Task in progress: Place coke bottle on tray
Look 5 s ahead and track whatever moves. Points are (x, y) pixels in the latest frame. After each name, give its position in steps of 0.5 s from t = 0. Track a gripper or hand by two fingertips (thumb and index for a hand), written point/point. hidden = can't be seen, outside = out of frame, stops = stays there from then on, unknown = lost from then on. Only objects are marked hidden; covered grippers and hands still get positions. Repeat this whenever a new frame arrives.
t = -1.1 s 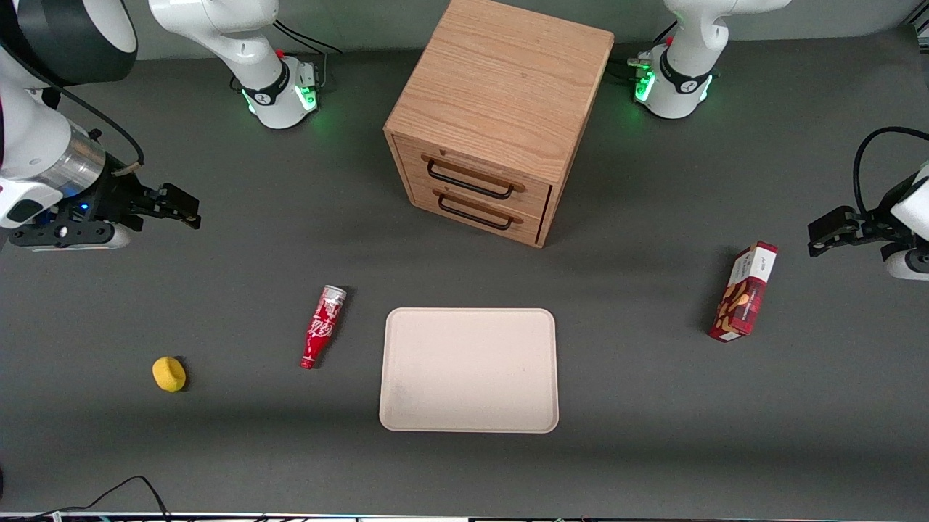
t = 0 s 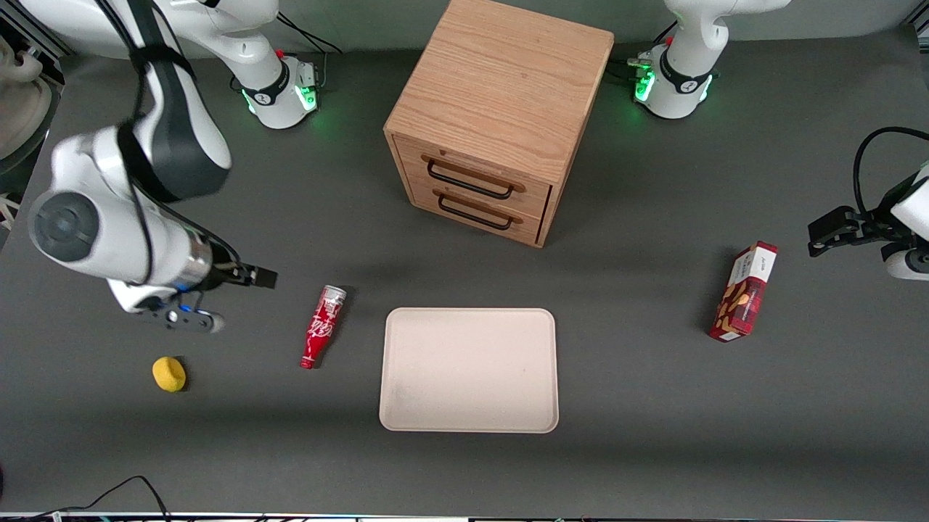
red coke bottle: (324, 325) (324, 325) (324, 325) (324, 325) (321, 324) (288, 303) (216, 250) (282, 272) (377, 307) (398, 330) (402, 348)
human hand: outside outside (19, 46)/(26, 51) (30, 70)/(40, 77) (31, 81)/(40, 90) (33, 84)/(44, 93) outside outside (19, 78)/(27, 82) (12, 83)/(20, 90) (8, 88)/(18, 91)
gripper: (225, 274)/(271, 282) (284, 313)/(322, 329) (300, 320)/(335, 335) (302, 317)/(337, 331) (311, 321)/(332, 328) (284, 311)/(307, 319) (202, 245)/(232, 250) (252, 270)/(281, 274) (369, 303)/(396, 306) (387, 328)/(412, 331) (390, 345)/(414, 346)

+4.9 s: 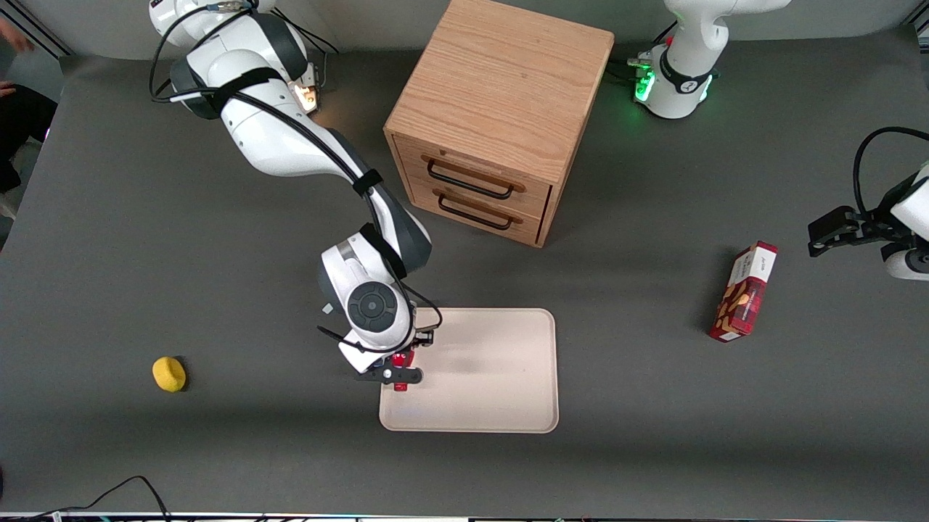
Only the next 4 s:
red coke bottle: (402, 345) (401, 358) (406, 361) (412, 361) stops
gripper: (391, 342)/(415, 343) (392, 358)/(415, 358) (385, 360)/(420, 361) (383, 360)/(422, 361) (383, 361)/(423, 363) (379, 356)/(420, 358) (351, 324)/(396, 327) (239, 256)/(289, 255) (156, 195)/(206, 194)

